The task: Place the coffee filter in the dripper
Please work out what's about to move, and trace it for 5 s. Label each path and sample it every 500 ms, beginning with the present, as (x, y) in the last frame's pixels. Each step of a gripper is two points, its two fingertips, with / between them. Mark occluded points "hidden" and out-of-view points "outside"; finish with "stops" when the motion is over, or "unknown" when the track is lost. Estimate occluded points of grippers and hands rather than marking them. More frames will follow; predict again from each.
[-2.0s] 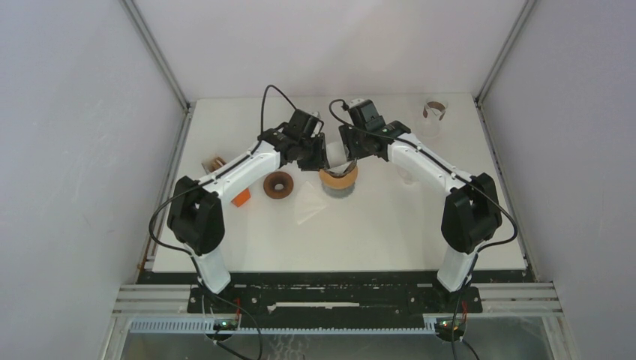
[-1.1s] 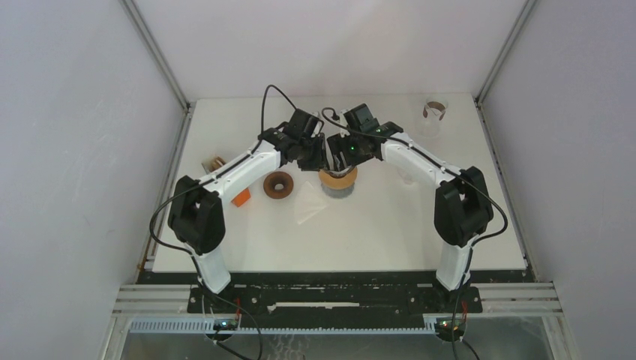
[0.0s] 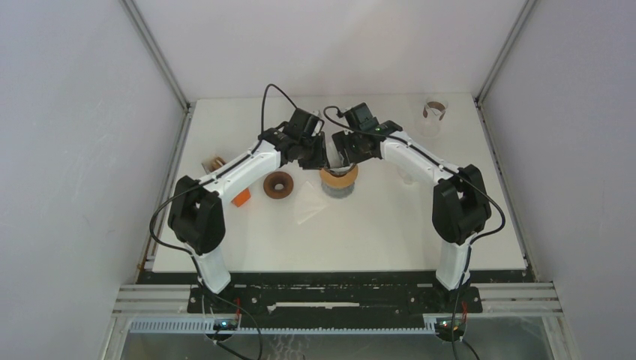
robot's left gripper: (322, 167)/(328, 166) (322, 167)/(329, 166) (321, 167)/(330, 166) (319, 166)/(331, 165) (318, 160)/(331, 157) (309, 146)/(327, 142) (296, 161)/(316, 157) (278, 180)/(299, 175) (234, 174)/(260, 166) (212, 170)/(242, 165) (208, 172)/(239, 166)
robot's right gripper: (345, 162)/(363, 156) (346, 162)/(363, 157) (343, 155)/(360, 149) (344, 152)/(362, 147) (345, 152)/(363, 146) (349, 144)/(368, 138) (356, 162)/(375, 157) (366, 167)/(385, 163) (411, 131)/(431, 136) (451, 108)/(465, 116) (447, 94)/(458, 101)

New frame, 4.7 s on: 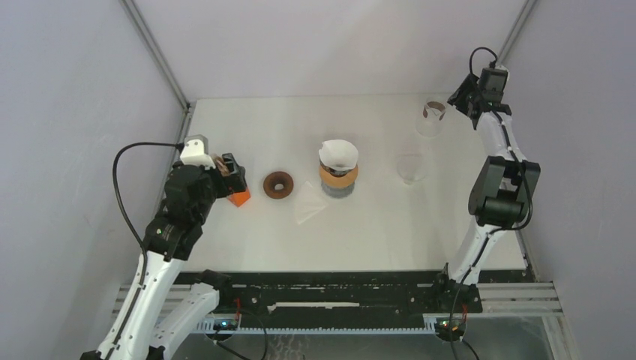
glass carafe with brown band: (431, 117) (431, 118) (430, 118) (425, 115) (420, 112) (406, 125) (386, 166) (365, 207) (356, 219) stops
robot's left gripper: (211, 172)/(242, 168) (208, 172)/(238, 166) (207, 172)/(238, 166) (207, 172)/(237, 166) (206, 173)/(237, 168) (210, 172)/(240, 168) (222, 175)/(250, 172) (230, 181)/(257, 175) (238, 184)/(263, 176) (248, 186)/(273, 179) (250, 189)/(276, 182)
robot's right gripper: (451, 99)/(462, 106) (446, 98)/(455, 104) (443, 108)/(446, 110) (445, 112)/(445, 112) (443, 98)/(443, 98) (418, 124)/(418, 124) (393, 174)/(393, 174) (373, 203)/(373, 203) (363, 204)/(365, 203) (358, 199)/(375, 193) (370, 191)/(394, 186)

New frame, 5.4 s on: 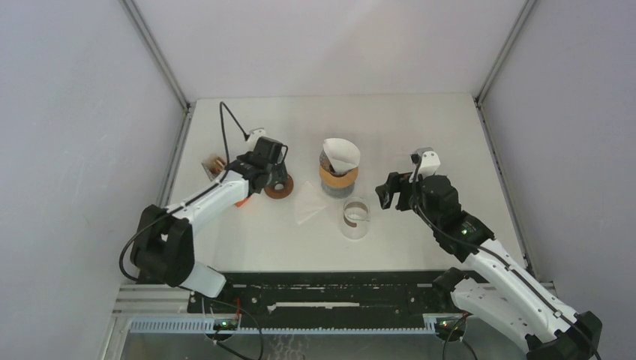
dark wooden ring: (278, 185) (278, 185) (278, 185) (280, 184) (283, 181) (295, 186) (327, 190) (351, 193) (357, 202) stops
robot's left gripper: (256, 179)/(279, 173) (262, 182)/(279, 177) (263, 187)/(276, 182) (267, 190)/(274, 187) (269, 184)/(276, 181) (280, 189)/(289, 188) (313, 183)/(322, 184) (338, 189)/(346, 191) (343, 197)/(351, 200) stops
robot's right gripper: (378, 187)/(402, 184) (379, 186)/(403, 183) (380, 186)/(403, 182) (379, 186)/(402, 183) (378, 187)/(401, 183) (377, 190)/(399, 186) (378, 193)/(400, 189) (394, 187)/(418, 187) stops

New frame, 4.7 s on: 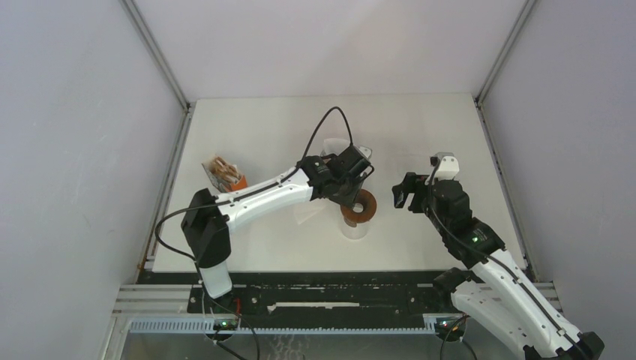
clear ribbed glass dripper: (410, 168) (410, 168) (410, 168) (410, 168) (410, 168) (410, 168) (410, 169) (410, 162) (394, 167) (376, 180) (363, 194)
robot's left gripper: (345, 199)/(353, 203) (343, 198)/(355, 203) (335, 184)/(356, 192) (279, 182)/(305, 181) (269, 187)/(293, 184) (271, 186)/(295, 183) (274, 187)/(298, 184) (281, 190)/(303, 187) (294, 190)/(314, 188) (307, 185)/(325, 183) (319, 184)/(333, 183)
robot's right gripper: (395, 187)/(419, 187) (394, 188)/(418, 188) (393, 186)/(417, 186) (399, 175)/(426, 179) (421, 169)/(443, 178) (421, 169)/(434, 175) (420, 172)/(422, 173) (422, 167)/(422, 167) (414, 161)/(414, 161) (388, 180)/(388, 180) (372, 191)/(372, 191)

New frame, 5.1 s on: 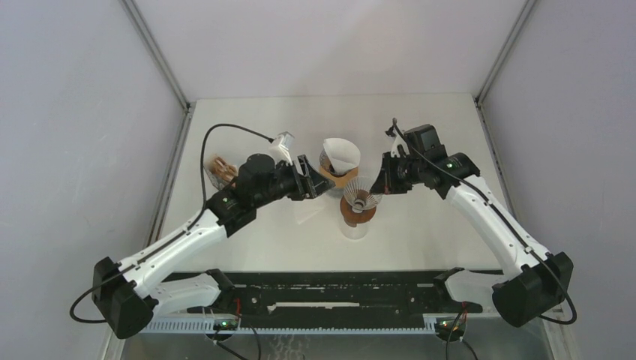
robot's left gripper: (320, 184)/(334, 183) (331, 185)/(343, 184) (342, 193)/(348, 193) (343, 195)/(344, 195) (343, 195)/(343, 195) (343, 195)/(343, 195) (341, 198)/(345, 198) (335, 200)/(346, 200) (314, 185)/(334, 184) (255, 173)/(280, 165) (225, 175)/(239, 166)
robot's right gripper: (372, 191)/(372, 191) (369, 194)/(369, 194) (367, 195)/(367, 195) (367, 195)/(367, 195) (365, 195)/(365, 195) (365, 196)/(365, 196) (360, 197)/(362, 196) (352, 201)/(365, 198) (355, 191)/(375, 185) (375, 177)/(399, 170) (389, 172)/(415, 166)

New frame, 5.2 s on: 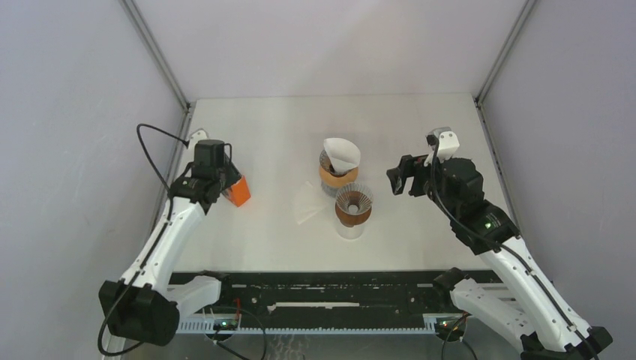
brown paper filter: hidden (225, 172) (225, 172) (225, 172) (225, 171) (224, 166) (240, 152) (255, 139) (282, 135) (308, 143) (334, 151)
robot's left gripper: (225, 177)/(234, 172) (225, 175)/(231, 172) (229, 173)/(234, 170) (229, 172)/(233, 170) (232, 172)/(232, 172) (225, 163)/(225, 163) (218, 158)/(218, 158) (229, 140)/(229, 140) (276, 144)/(276, 144) (309, 158)/(309, 158) (326, 164)/(326, 164)
robot's right gripper: (390, 170)/(416, 165) (392, 168)/(417, 164) (392, 167)/(416, 164) (391, 168)/(416, 164) (391, 168)/(415, 164) (391, 168)/(415, 164) (387, 170)/(411, 165) (375, 175)/(397, 164) (356, 175)/(374, 156) (350, 166)/(370, 149) (344, 162)/(360, 158)

